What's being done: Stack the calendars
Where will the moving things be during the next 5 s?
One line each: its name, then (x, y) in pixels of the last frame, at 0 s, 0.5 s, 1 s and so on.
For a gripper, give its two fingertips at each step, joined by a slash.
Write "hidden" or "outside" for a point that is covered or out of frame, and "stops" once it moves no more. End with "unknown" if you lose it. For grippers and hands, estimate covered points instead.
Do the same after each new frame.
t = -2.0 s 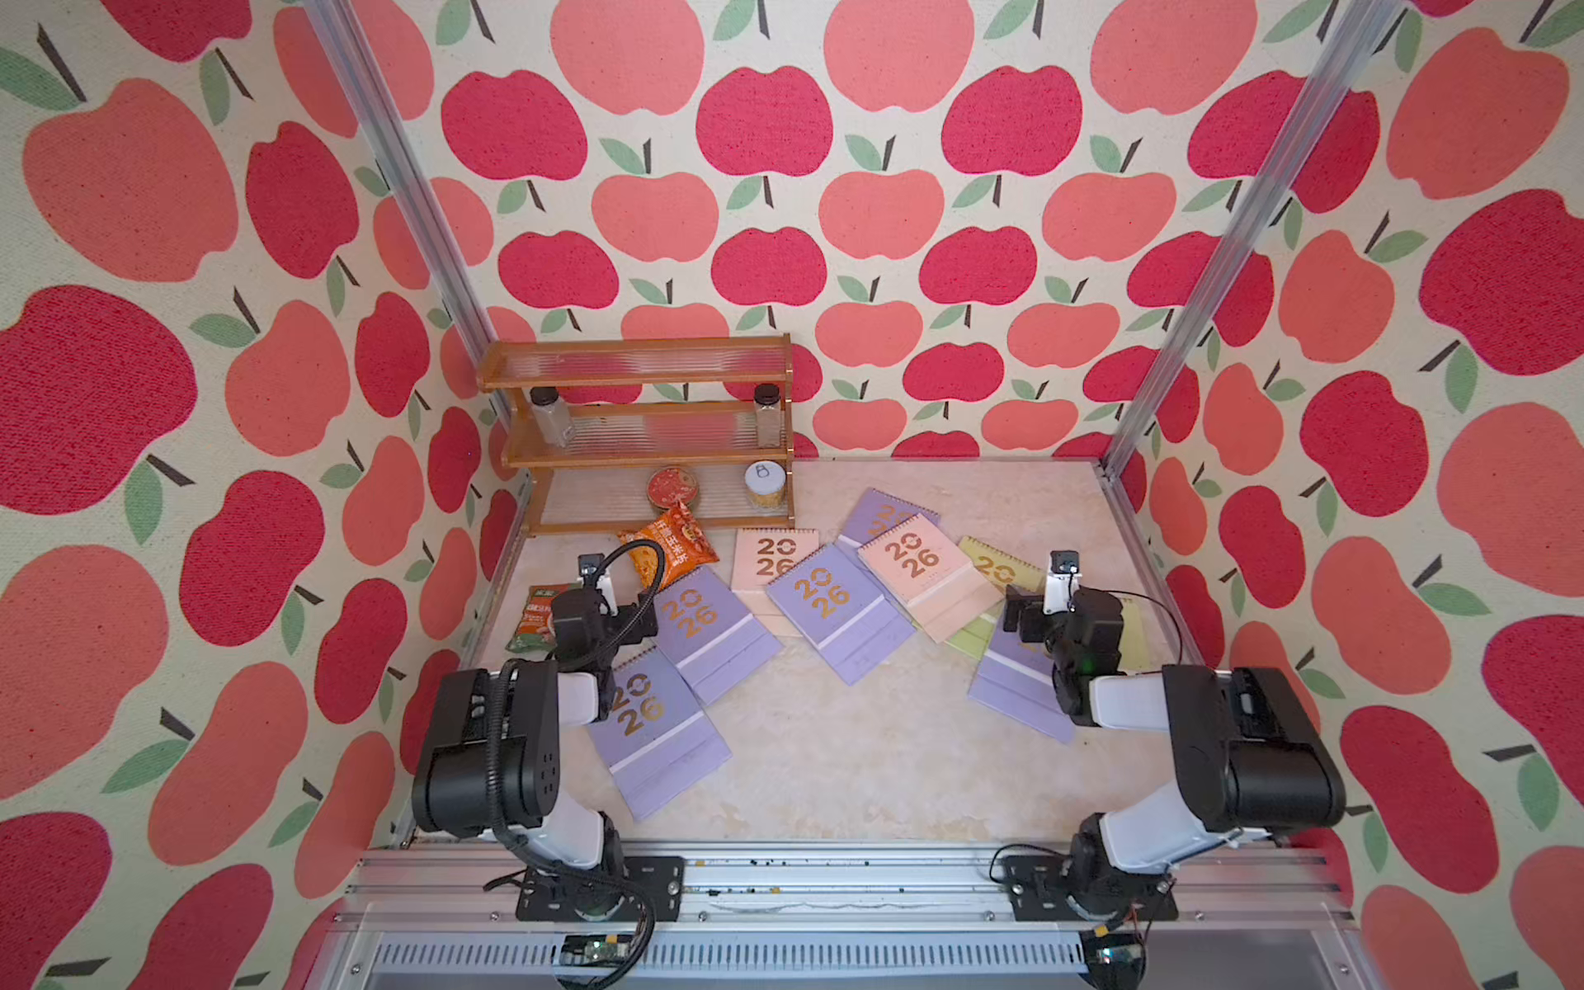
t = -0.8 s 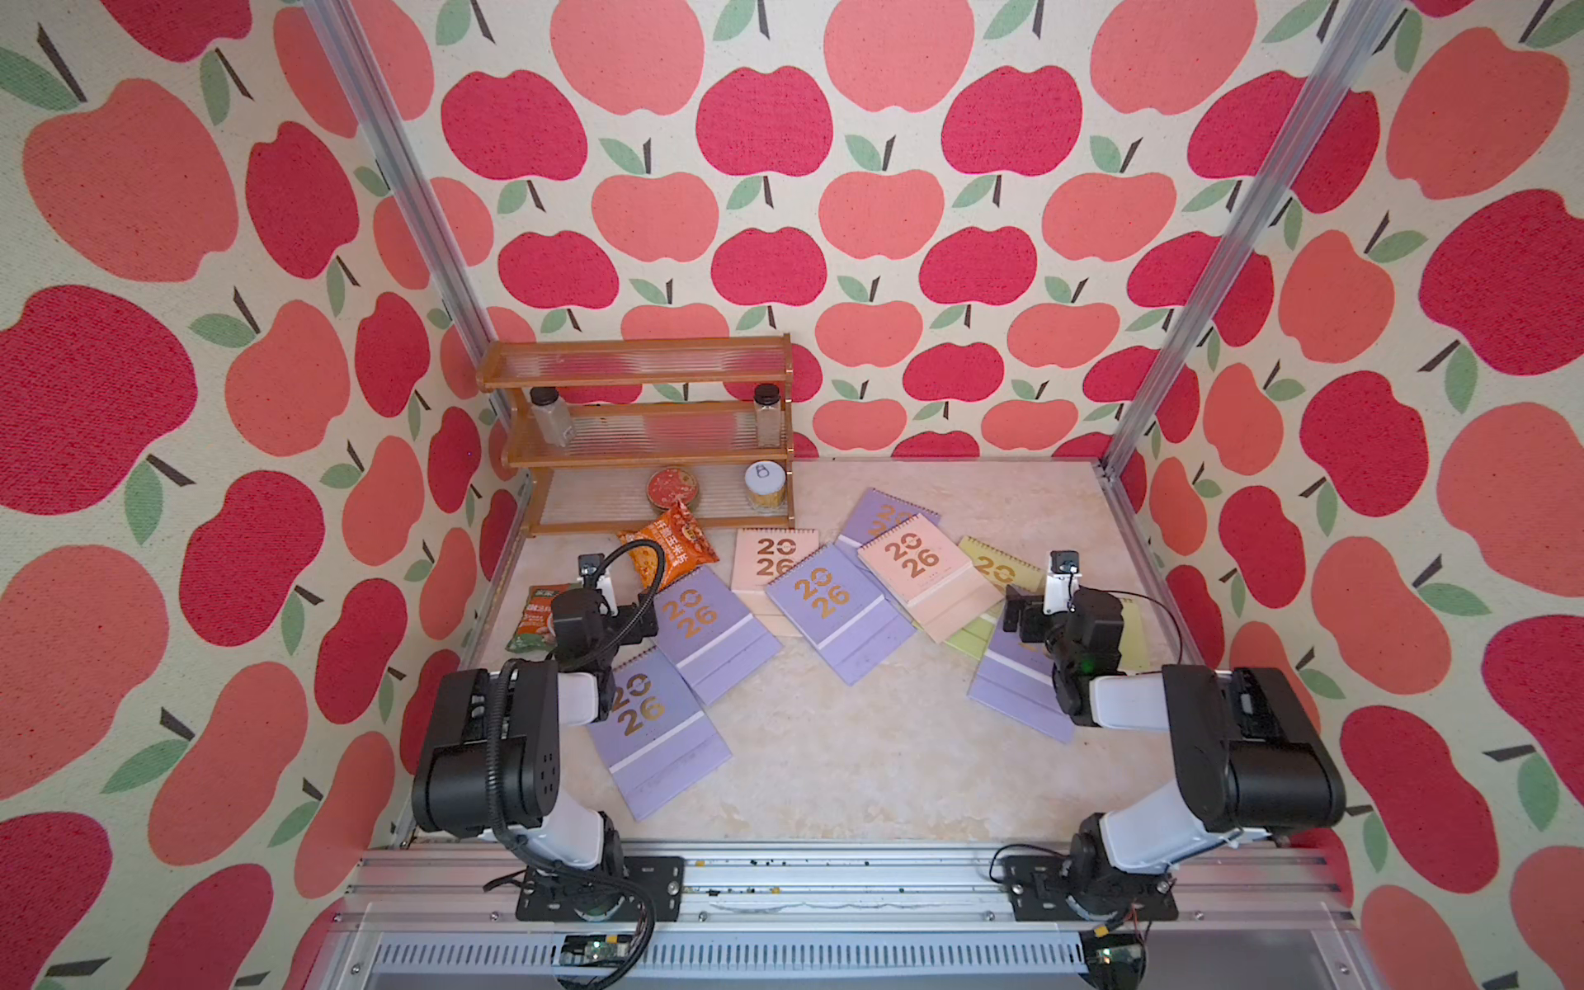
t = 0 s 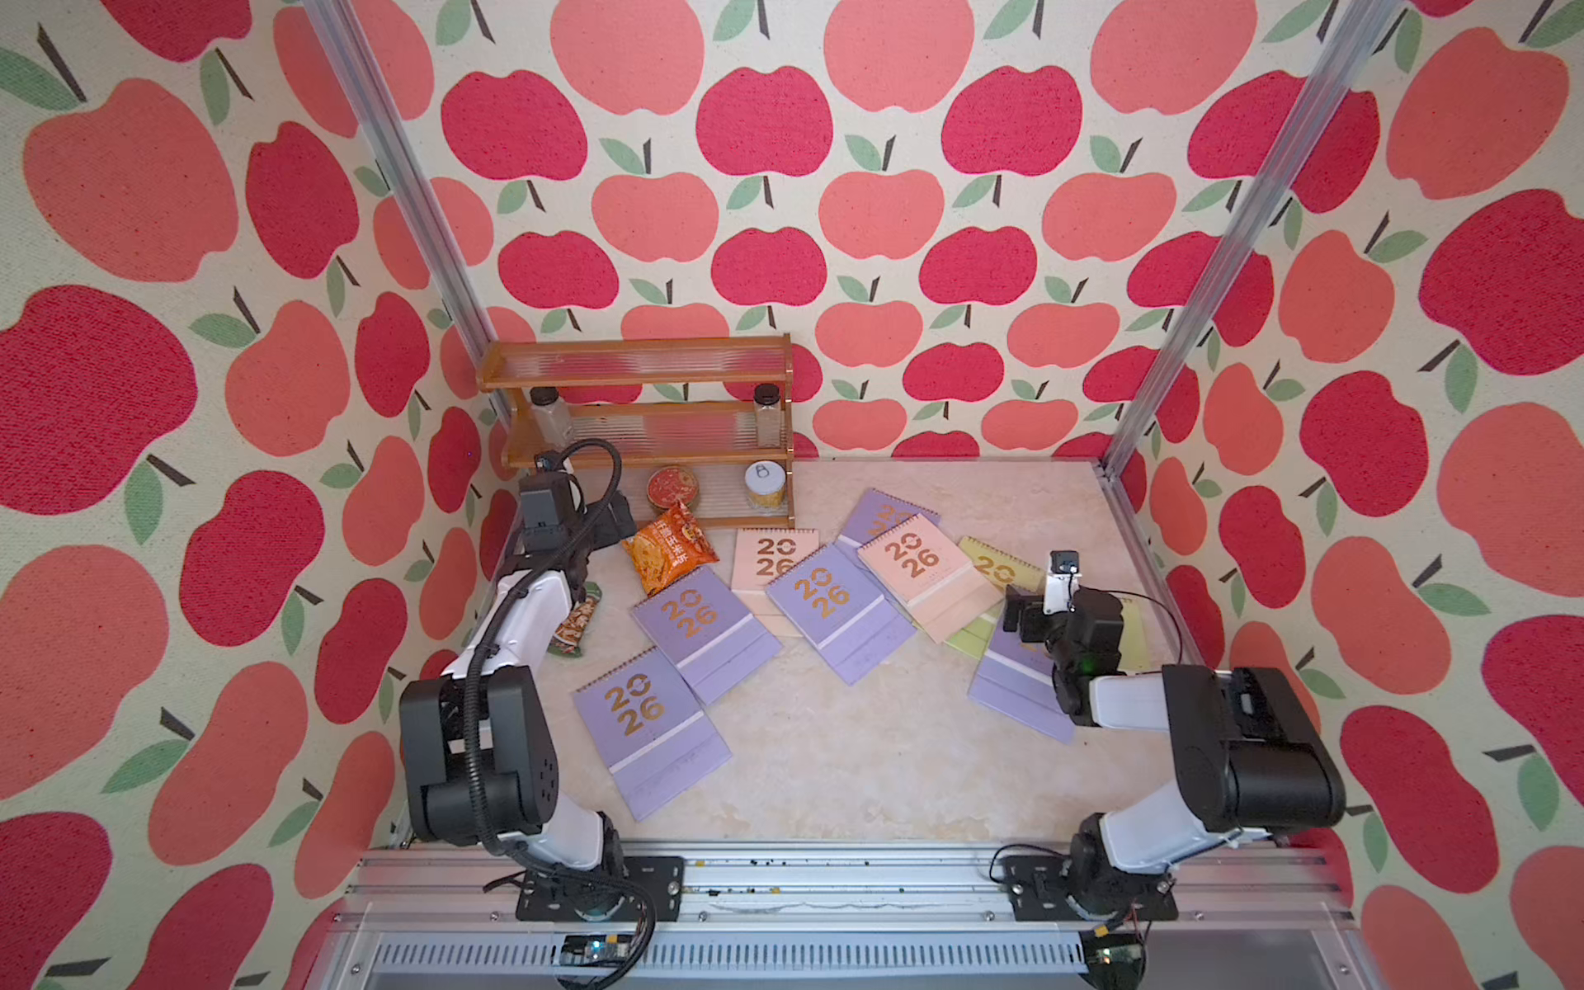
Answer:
robot's left gripper: (566, 524)/(624, 505) (668, 490)/(705, 468) (824, 527)/(866, 518) (919, 584)/(965, 587) (952, 604)/(998, 611) (972, 620)/(1018, 627) (985, 632)/(1031, 635) (993, 636)/(1038, 637) (996, 639)/(1035, 640) (996, 646)/(1012, 646) (1001, 634)/(1005, 634)
robot's right gripper: (1009, 587)/(1070, 586) (1008, 588)/(1067, 586) (1026, 533)/(1089, 535) (1095, 589)/(1149, 624) (1071, 615)/(1116, 654) (1062, 627)/(1105, 668) (1055, 632)/(1094, 673) (1043, 630)/(1078, 670) stops

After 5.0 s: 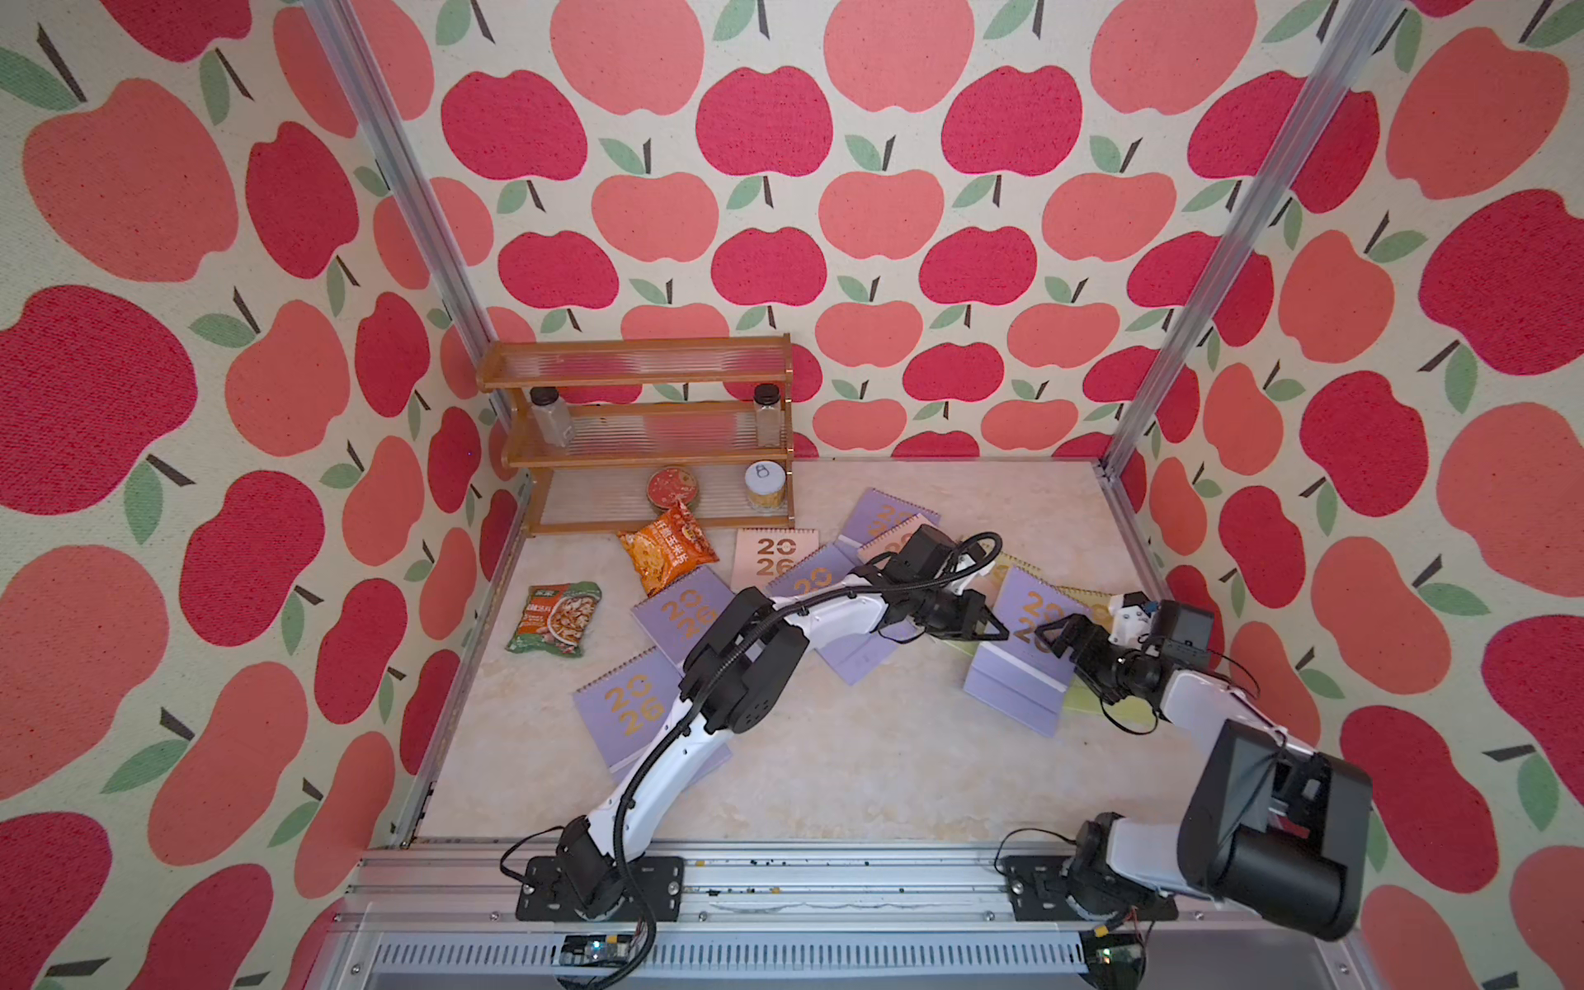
purple 2026 calendar: (1027, 648) (959, 541) (896, 522) (846, 527) (842, 539) (837, 550) (834, 559) (832, 557) (834, 565) (864, 639) (901, 701)
robot's left gripper: (1001, 634)/(1005, 634) (939, 532)/(943, 532) (819, 528)/(822, 528) (809, 526)/(811, 526) (810, 525)/(812, 525) (801, 514)/(809, 514) (796, 507)/(798, 507) (791, 503)/(792, 503) (791, 510)/(792, 510) (757, 516)/(773, 514) (759, 523)/(775, 519)
robot's right gripper: (1038, 630)/(1071, 663) (1045, 579)/(1076, 597) (981, 523)/(990, 519) (906, 500)/(904, 495) (874, 505)/(872, 502) (870, 519)/(869, 518) (859, 537)/(858, 536) (865, 556)/(860, 553) (866, 559)/(865, 558) (885, 625)/(886, 625) (923, 698)/(926, 701)

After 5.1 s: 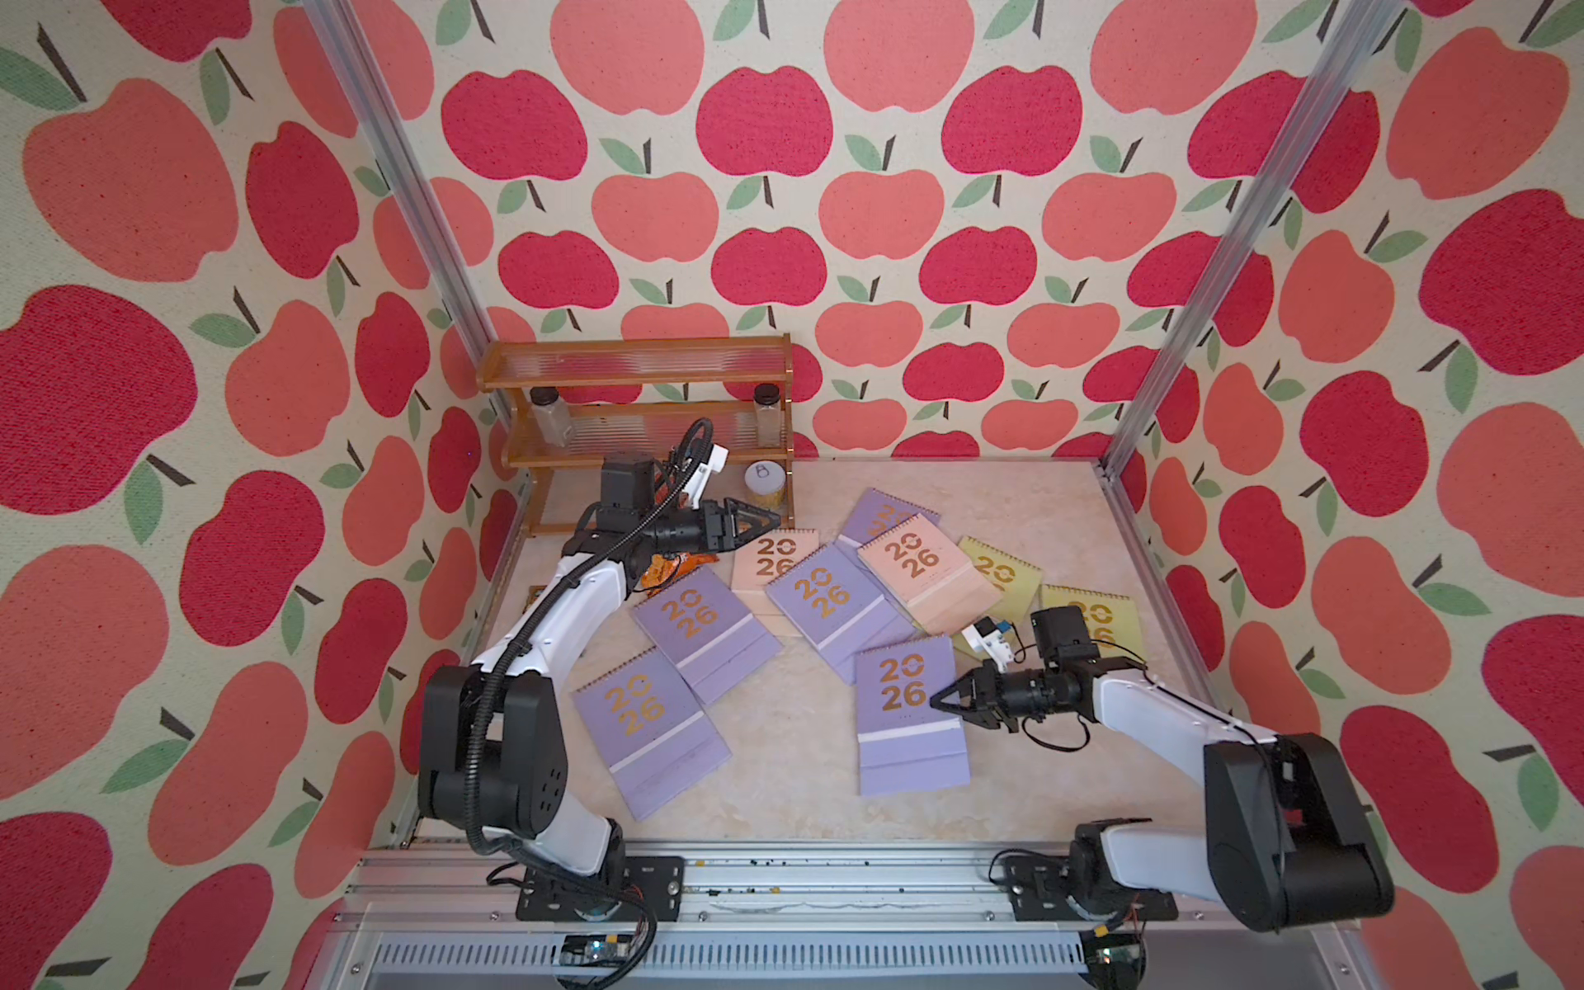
robot's left gripper: (761, 525)/(777, 521) (764, 528)/(780, 524) (766, 527)/(781, 524) (767, 529)/(782, 526) (771, 534)/(786, 530) (775, 536)/(789, 533) (777, 537)/(791, 533) (779, 538)/(793, 534) (786, 549)/(806, 544) (785, 551)/(812, 544) (761, 576)/(801, 557)
robot's right gripper: (932, 703)/(935, 706) (948, 710)/(951, 713) (951, 710)/(955, 714) (933, 705)/(937, 708) (929, 712)/(933, 716) (946, 724)/(965, 736) (957, 716)/(981, 728) (950, 686)/(974, 697) (932, 665)/(955, 674) (927, 653)/(951, 662) (904, 541)/(932, 543)

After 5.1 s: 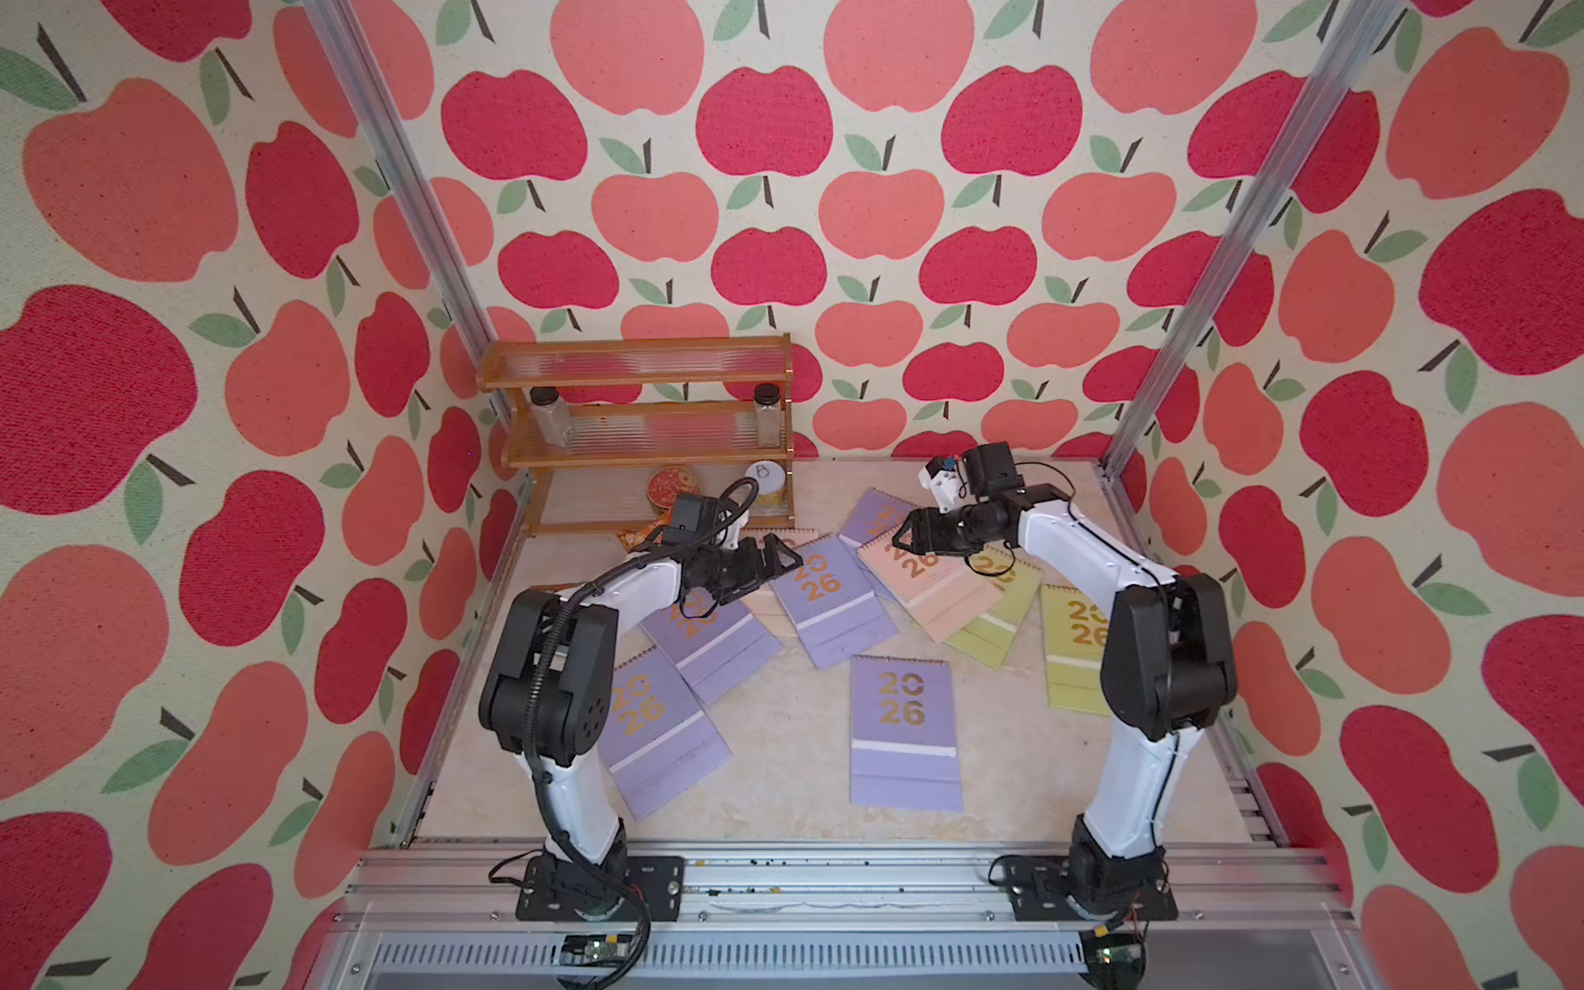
purple 2026 calendar: (829, 599) (832, 599) (833, 599) (833, 598) (828, 595) (823, 591) (802, 569) (809, 552) (836, 556) (841, 567) (846, 577)
robot's left gripper: (760, 584)/(800, 563) (768, 600)/(808, 575) (771, 601)/(807, 574) (782, 599)/(806, 579) (794, 591)/(798, 587) (796, 586)/(798, 583) (762, 549)/(765, 547) (769, 529)/(770, 529) (798, 532)/(800, 533) (794, 510)/(802, 512) (803, 514)/(809, 517)
robot's right gripper: (894, 541)/(922, 543) (856, 540)/(882, 540) (844, 555)/(869, 554) (835, 569)/(859, 568) (834, 571)/(857, 571) (834, 572)/(858, 572) (850, 528)/(871, 527) (877, 523)/(887, 519) (852, 536)/(854, 533) (860, 559)/(860, 557) (862, 563)/(862, 562)

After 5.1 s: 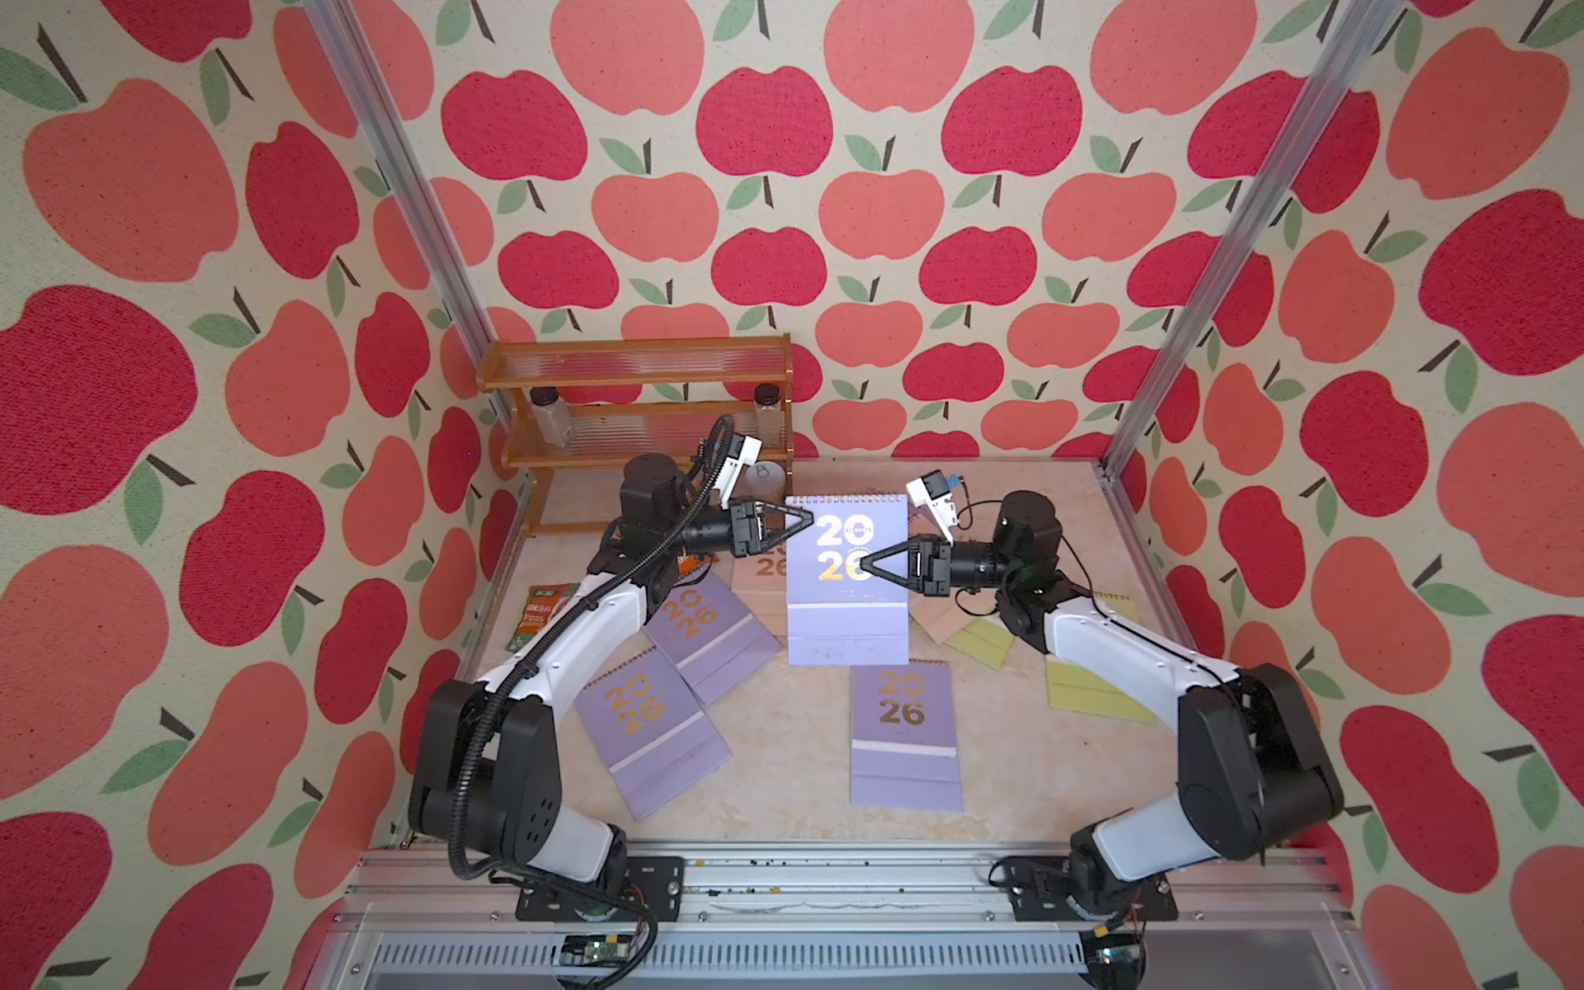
purple 2026 calendar: (846, 579) (849, 581) (852, 582) (853, 583) (856, 596) (877, 643) (898, 690) (908, 719) stops
robot's right gripper: (862, 562)/(862, 561) (872, 561)/(871, 558) (904, 551)/(902, 545) (892, 565)/(890, 562) (886, 575)/(885, 575) (943, 634)/(944, 637) (941, 689)/(943, 693) (939, 694)/(941, 698) stops

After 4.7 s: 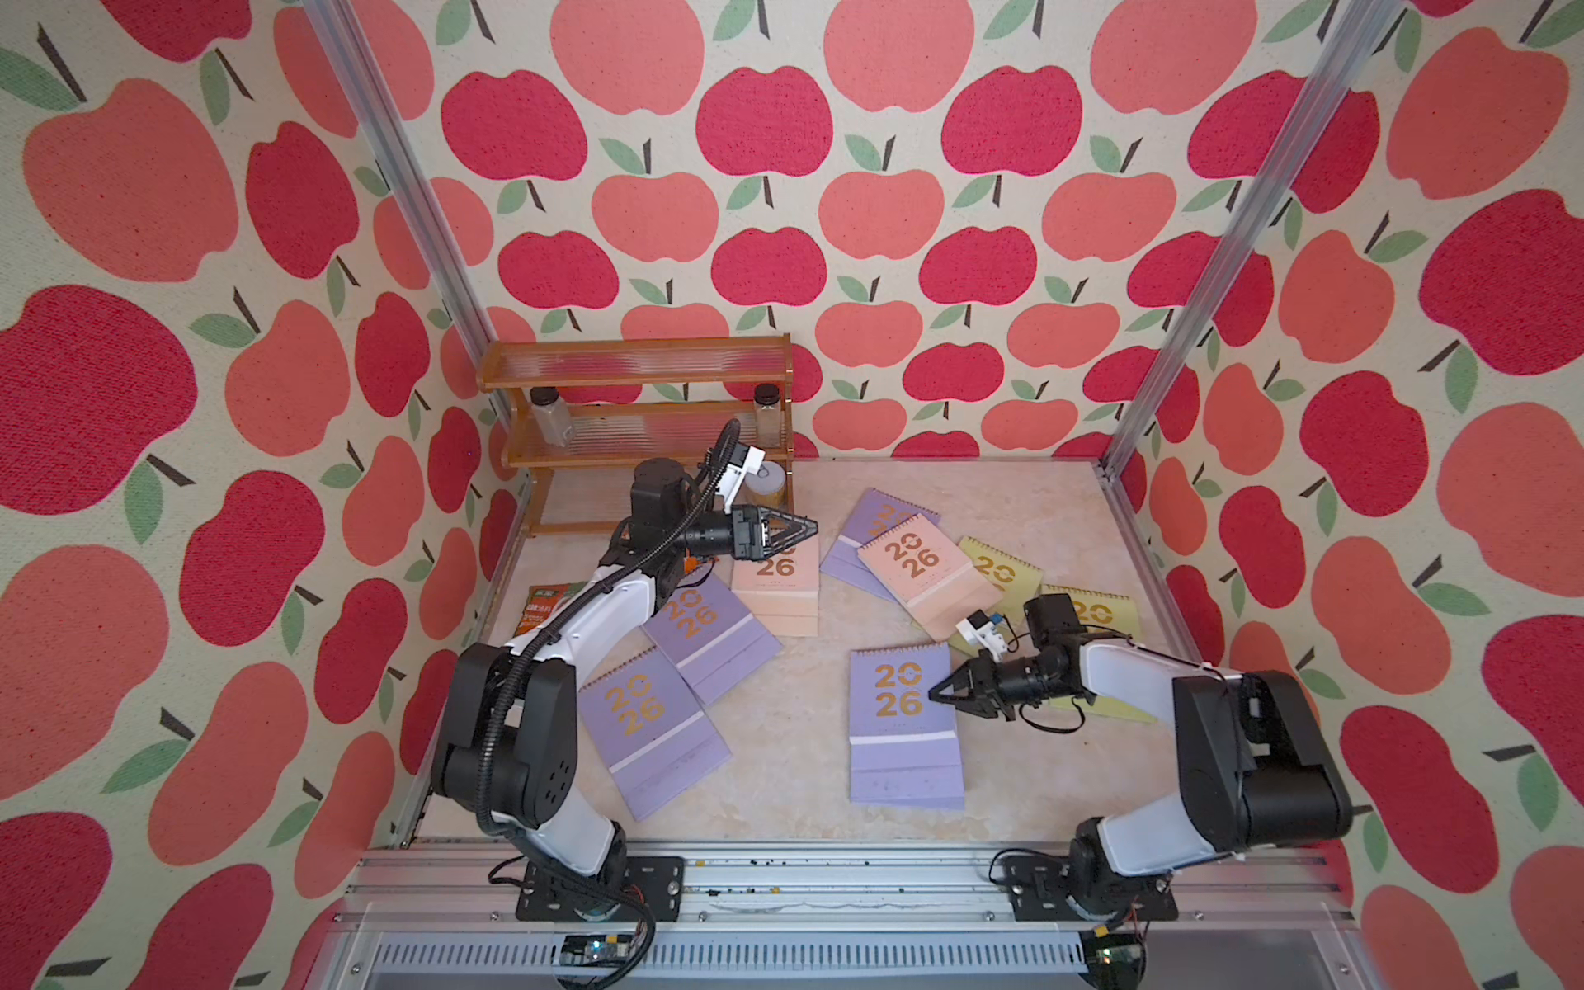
robot's left gripper: (800, 525)/(814, 528) (800, 525)/(814, 528) (800, 527)/(814, 528) (825, 547)/(853, 536) (851, 571)/(885, 547) (865, 595)/(899, 564) (881, 597)/(911, 564) (888, 599)/(918, 565) (892, 598)/(916, 567) (894, 598)/(901, 589) (901, 584)/(904, 581)
robot's right gripper: (931, 696)/(934, 700) (935, 703)/(948, 713) (944, 699)/(971, 714) (973, 578)/(1010, 589) (962, 526)/(996, 532) (950, 526)/(980, 531) (937, 533)/(966, 537) (924, 544)/(952, 548) (917, 554)/(944, 558) (917, 554)/(944, 558) (940, 540)/(968, 545)

